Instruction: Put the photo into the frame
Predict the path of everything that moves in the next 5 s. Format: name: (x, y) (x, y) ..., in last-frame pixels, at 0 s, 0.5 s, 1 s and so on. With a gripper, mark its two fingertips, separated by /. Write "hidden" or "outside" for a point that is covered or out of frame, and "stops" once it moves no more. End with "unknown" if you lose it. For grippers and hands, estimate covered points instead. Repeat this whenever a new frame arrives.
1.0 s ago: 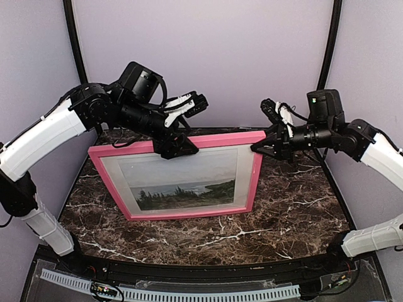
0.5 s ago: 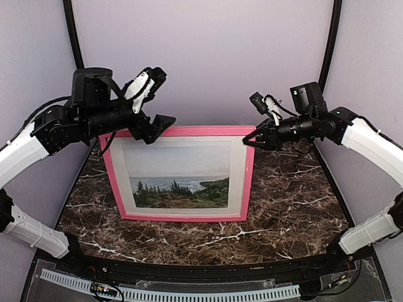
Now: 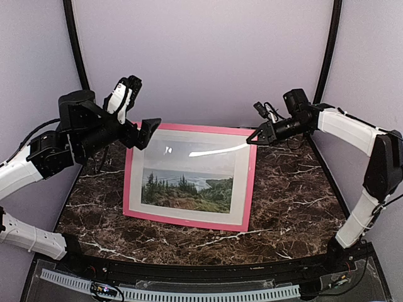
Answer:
pink picture frame with landscape photo: (188, 175) (192, 182) (194, 186) (197, 187) (197, 187) (198, 187) (199, 186) stops
robot's left gripper: (133, 104)/(160, 120) (142, 129)/(167, 144) (144, 135)/(169, 149) (142, 143)/(166, 155) (130, 169)/(152, 170) (128, 193)/(148, 189) (141, 199)/(154, 193) (125, 178)/(143, 173) (92, 152)/(116, 148) (84, 149)/(108, 149) (80, 148)/(104, 147)
robot's right gripper: (248, 142)/(251, 142) (246, 157)/(248, 160) (247, 166)/(249, 170) (255, 158)/(264, 163) (252, 173)/(264, 177) (243, 169)/(256, 175) (238, 157)/(250, 162) (255, 146)/(274, 149) (278, 140)/(300, 141) (288, 146)/(310, 146) (290, 149)/(311, 148)

